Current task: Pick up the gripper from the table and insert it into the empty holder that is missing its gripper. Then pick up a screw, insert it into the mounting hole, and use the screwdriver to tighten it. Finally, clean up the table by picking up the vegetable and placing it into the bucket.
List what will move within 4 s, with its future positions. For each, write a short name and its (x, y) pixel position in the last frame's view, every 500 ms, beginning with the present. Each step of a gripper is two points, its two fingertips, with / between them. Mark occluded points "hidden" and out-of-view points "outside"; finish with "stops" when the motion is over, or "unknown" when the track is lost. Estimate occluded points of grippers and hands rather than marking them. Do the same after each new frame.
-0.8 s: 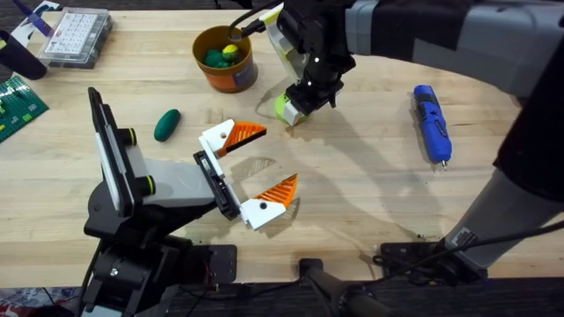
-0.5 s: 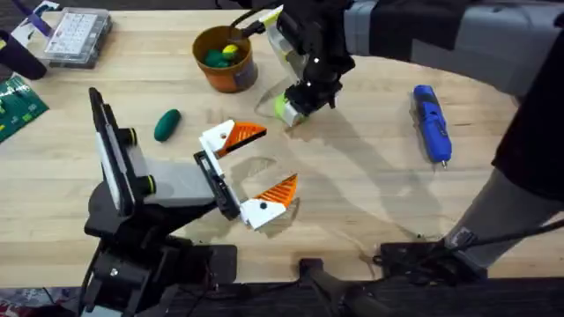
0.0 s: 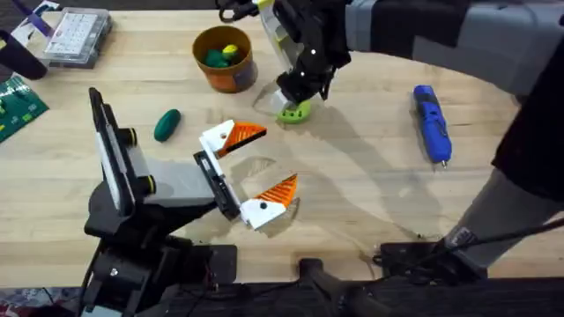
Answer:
right gripper: (278, 110)/(293, 105) (276, 107)/(291, 104) (274, 103)/(290, 103) (274, 102)/(290, 103) (276, 101)/(290, 103) (282, 100)/(290, 104) (286, 99)/(293, 103) (290, 91)/(296, 94) (292, 79)/(298, 83)

